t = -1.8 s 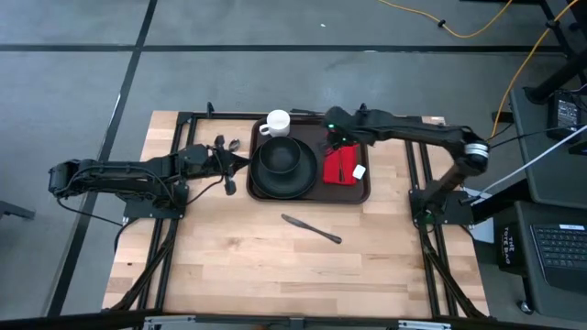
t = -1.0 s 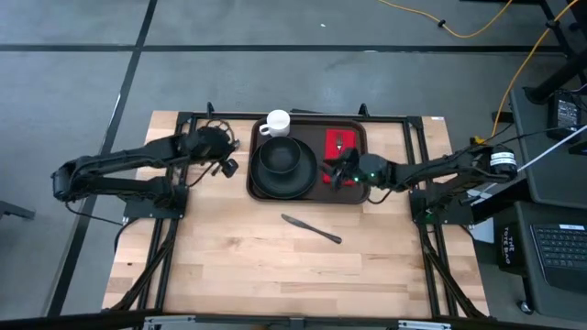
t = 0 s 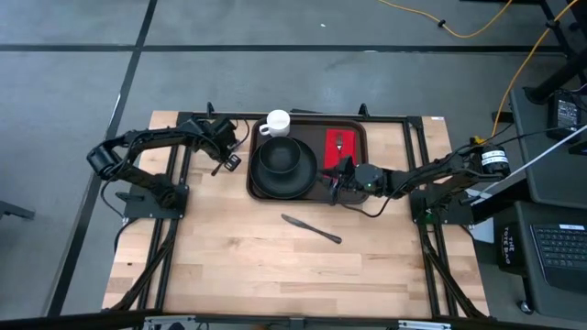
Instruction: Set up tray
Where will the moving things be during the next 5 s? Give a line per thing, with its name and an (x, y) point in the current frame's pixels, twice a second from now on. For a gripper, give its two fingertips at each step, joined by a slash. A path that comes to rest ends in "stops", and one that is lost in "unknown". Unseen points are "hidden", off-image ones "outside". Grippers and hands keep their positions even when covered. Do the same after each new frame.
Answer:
metal spoon: (225, 158) (225, 158) (225, 158) (225, 158) (224, 156) (224, 155) (224, 155) (224, 155) (226, 151) (229, 145) (247, 131)
robot's left gripper: (227, 159)/(228, 159) (227, 157)/(228, 158) (226, 156)/(229, 160) (227, 155)/(231, 159) (224, 153)/(228, 157) (224, 148)/(228, 152) (224, 147)/(228, 151) (222, 149)/(226, 152) (224, 153)/(225, 153) (227, 146)/(228, 146) (248, 132)/(248, 132)

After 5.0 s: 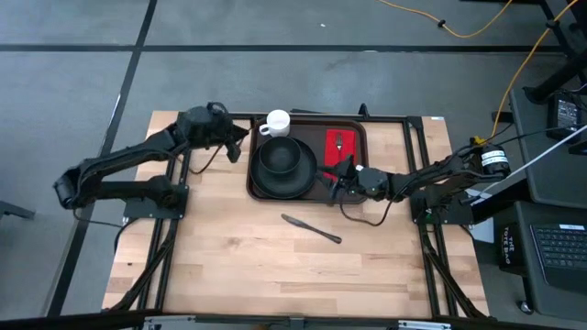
metal spoon: (247, 131) (272, 143) (288, 159) (292, 159) (292, 159) (292, 159) (292, 159) (293, 158) (303, 154) (320, 148) (329, 145)
robot's left gripper: (248, 132)/(248, 132) (271, 142)/(271, 142) (289, 147)/(289, 147) (293, 149)/(293, 149) (292, 148)/(292, 148) (292, 147)/(293, 149) (287, 153)/(289, 159) (271, 155)/(273, 163) (255, 160)/(256, 167) stops
robot's right gripper: (313, 174)/(317, 168) (294, 177)/(298, 169) (284, 162)/(291, 155) (286, 153)/(293, 147) (287, 150)/(292, 146) (289, 148)/(289, 148) (288, 149)/(288, 149) (291, 146)/(291, 146) (301, 148)/(301, 147) (314, 143)/(314, 143) (328, 144)/(329, 144)

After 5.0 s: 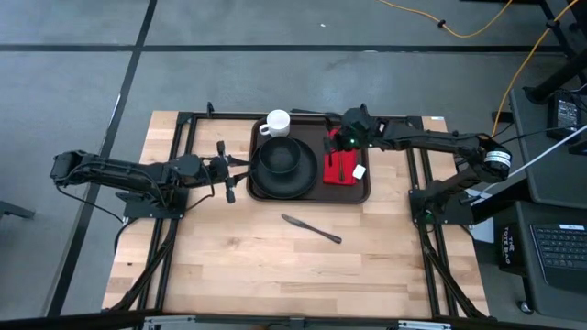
robot's right gripper: (328, 144)/(329, 144) (329, 150)/(329, 150) (330, 155)/(330, 155) (330, 155)/(330, 155) (330, 156)/(330, 156) (330, 155)/(330, 155) (330, 155)/(330, 155) (330, 154)/(332, 154) (329, 155)/(330, 155) (342, 140)/(343, 140) (330, 165)/(332, 164)

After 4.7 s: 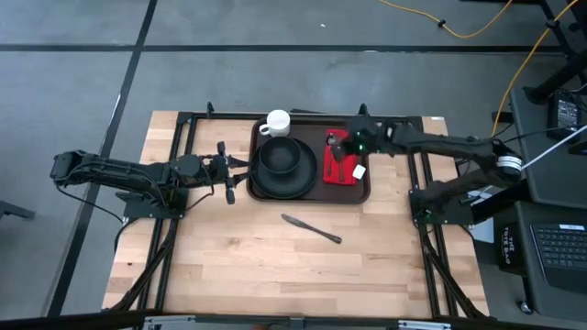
robot's left gripper: (255, 165)/(256, 171) (256, 176)/(256, 182) (258, 191)/(257, 196) (274, 202)/(273, 207) (287, 211)/(286, 216) (288, 215)/(287, 220) (284, 214)/(283, 219) stops
robot's right gripper: (339, 145)/(341, 144) (329, 180)/(331, 179) (328, 205)/(329, 203) (332, 223)/(332, 223) (349, 229)/(349, 229) (340, 246)/(340, 246) (342, 244)/(342, 244) stops

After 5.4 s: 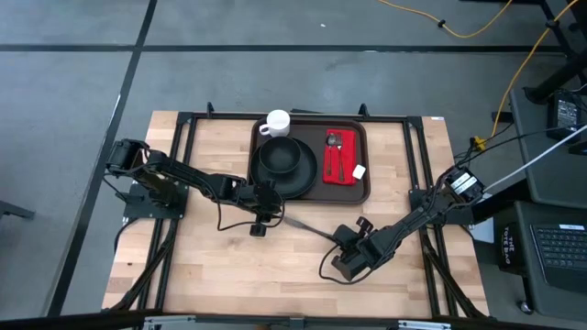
metal table knife: (311, 229) (313, 225) (314, 224) (314, 224) (314, 224) (314, 224) (313, 224) (311, 223) (310, 223) (306, 222) (302, 217)
robot's left gripper: (281, 212)/(280, 217) (282, 211)/(280, 218) (289, 206)/(286, 218) (299, 212)/(294, 223) (300, 209)/(295, 219) (299, 207)/(295, 218) (298, 208)/(293, 218) (296, 211)/(294, 215) (295, 212)/(294, 215) (289, 211)/(287, 214) (286, 202)/(284, 206)
robot's right gripper: (341, 242)/(341, 242) (341, 242)/(341, 242) (342, 242)/(342, 242) (343, 242)/(343, 242) (342, 242)/(342, 242) (342, 242)/(342, 242) (342, 242)/(342, 242) (342, 242)/(342, 242) (341, 242)/(341, 241) (338, 243)/(339, 241) (329, 239)/(330, 237)

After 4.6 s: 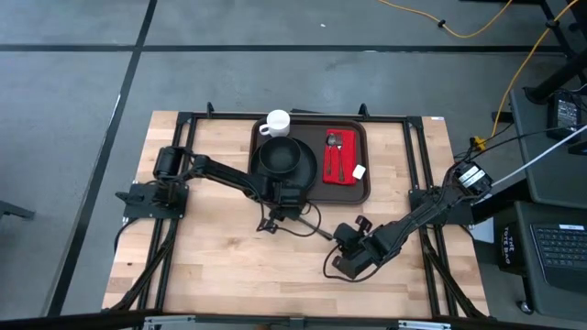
metal table knife: (305, 222) (301, 216) (297, 211) (294, 208) stops
robot's left gripper: (288, 210)/(286, 214) (285, 201)/(283, 205) (282, 200)/(281, 204) stops
robot's right gripper: (338, 243)/(339, 241) (327, 237)/(328, 234) (315, 230)/(315, 228) (311, 223)/(312, 220) (310, 224)/(312, 218) (309, 222)/(312, 211) (303, 218)/(307, 208) (301, 215)/(304, 206) (299, 215)/(301, 209) stops

